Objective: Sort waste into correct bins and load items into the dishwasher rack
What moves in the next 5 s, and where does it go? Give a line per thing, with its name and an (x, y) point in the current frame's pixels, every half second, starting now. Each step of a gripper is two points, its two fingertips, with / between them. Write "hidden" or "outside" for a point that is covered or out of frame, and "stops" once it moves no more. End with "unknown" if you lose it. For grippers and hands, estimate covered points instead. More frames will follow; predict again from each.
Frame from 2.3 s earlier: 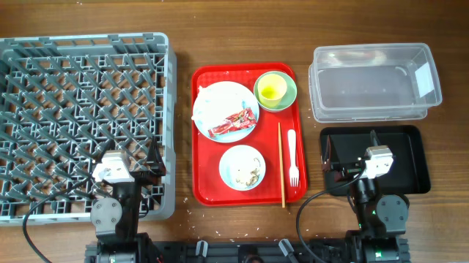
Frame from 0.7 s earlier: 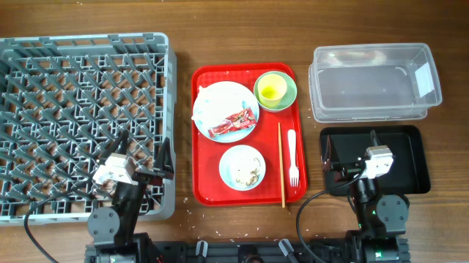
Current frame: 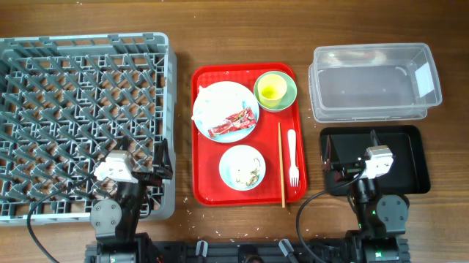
red wrapper: (232, 123) (232, 123) (232, 123) hidden (232, 123) (232, 123) (232, 124) (232, 125) (233, 123) (261, 113) (297, 100)
robot's right gripper: (330, 136)/(370, 131) (344, 145)/(355, 126) (240, 103)/(267, 86) (193, 95)/(227, 87) (203, 90)/(230, 96) (233, 107)/(249, 115) (233, 115)/(245, 122) (231, 112)/(244, 120) (240, 118)/(240, 118) (246, 92)/(246, 92) (361, 49)/(361, 50)

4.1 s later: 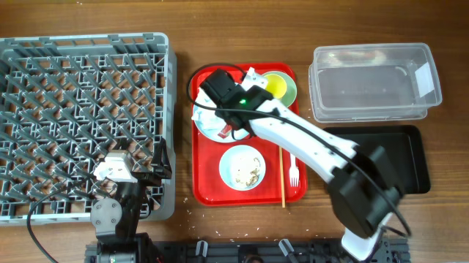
red wrapper: (233, 123) (268, 110) (304, 97) (339, 85) (341, 85) stops
crumpled white napkin: (218, 107) (218, 107) (218, 107) (218, 107) (218, 107) (218, 107) (245, 97) (291, 81) (347, 80) (365, 92) (366, 93)
robot's right gripper: (238, 110)/(238, 110) (262, 77)/(262, 77) (366, 50)/(366, 50) (311, 50)/(319, 57) (217, 74)/(244, 84) (225, 97)/(244, 106) (225, 109)/(238, 115) (265, 68)/(265, 68) (376, 54)/(376, 54) (285, 40)/(310, 57) (211, 103)/(236, 104)

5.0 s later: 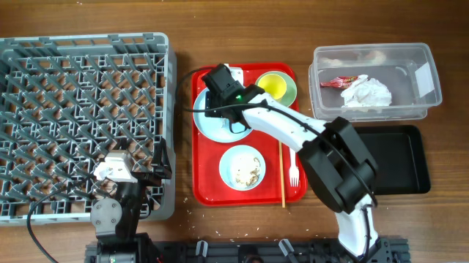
small light blue bowl: (242, 167) (242, 167) (242, 167) (242, 167) (242, 167) (242, 167) (253, 164) (289, 141) (344, 131) (372, 137) (356, 147)
rice and food scraps: (246, 170) (246, 170) (246, 170) (246, 170) (246, 170) (247, 170) (255, 168) (288, 146) (341, 136) (368, 141) (359, 148)
robot's right gripper: (211, 103)/(236, 104) (276, 50)/(277, 50) (334, 47)/(357, 72) (214, 132)/(252, 135) (205, 165)/(233, 162) (214, 177)/(232, 175) (232, 170)/(232, 170) (266, 131)/(266, 131) (325, 115)/(325, 115) (355, 118)/(355, 118) (353, 127)/(353, 127)

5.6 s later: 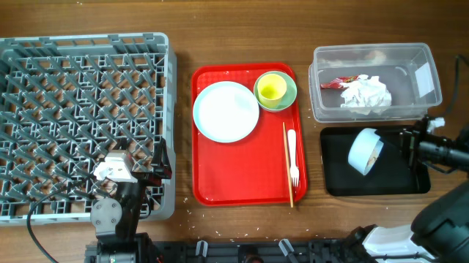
small light blue bowl: (366, 151) (366, 145) (360, 141) (356, 138) (356, 135) (356, 131) (360, 127) (359, 123) (321, 132) (252, 148) (237, 168)
rice and food scraps: (373, 155) (382, 162) (371, 166) (363, 169) stops
robot's right gripper: (375, 132)/(375, 132) (379, 128)/(379, 128) (370, 129)/(370, 129) (373, 124)/(373, 125) (377, 117)/(377, 117) (375, 119)/(375, 119) (382, 113)/(382, 114) (375, 114)/(375, 114) (315, 122)/(315, 123) (218, 152)/(219, 152) (205, 153)/(242, 147)

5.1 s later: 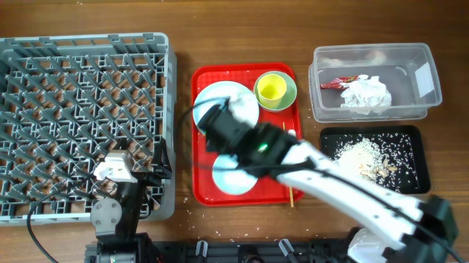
wooden chopstick: (288, 164) (288, 164) (288, 164) (288, 164) (288, 164) (288, 164) (288, 164) (288, 164) (285, 164) (281, 164) (229, 123)
robot's left gripper: (125, 138)/(162, 139) (125, 136)/(162, 138) (157, 111)/(187, 129) (202, 100)/(227, 94) (217, 106)/(254, 107) (252, 128)/(288, 134) (282, 140)/(305, 146) (278, 147)/(292, 149) (279, 152)/(287, 153) (282, 153)/(283, 153) (233, 96)/(233, 96)
robot's right gripper: (216, 127)/(255, 127) (308, 88)/(345, 108) (305, 78)/(340, 99) (304, 78)/(340, 99) (304, 77)/(340, 98) (348, 67)/(377, 96) (363, 74)/(391, 105) stops

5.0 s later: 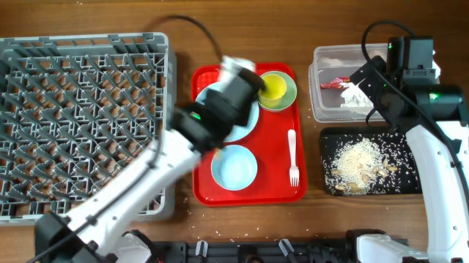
wooden chopstick: (229, 123) (157, 91) hidden hidden hidden hidden hidden hidden hidden hidden hidden
robot's left gripper: (233, 96)/(233, 96) (148, 73)/(148, 73) (153, 80)/(156, 80) (149, 69)/(173, 62) (267, 129)/(288, 131) (288, 155)/(308, 157) (285, 155)/(300, 157) (287, 159)/(297, 161) (283, 158)/(284, 158) (284, 154)/(285, 154) (236, 106)/(236, 106)

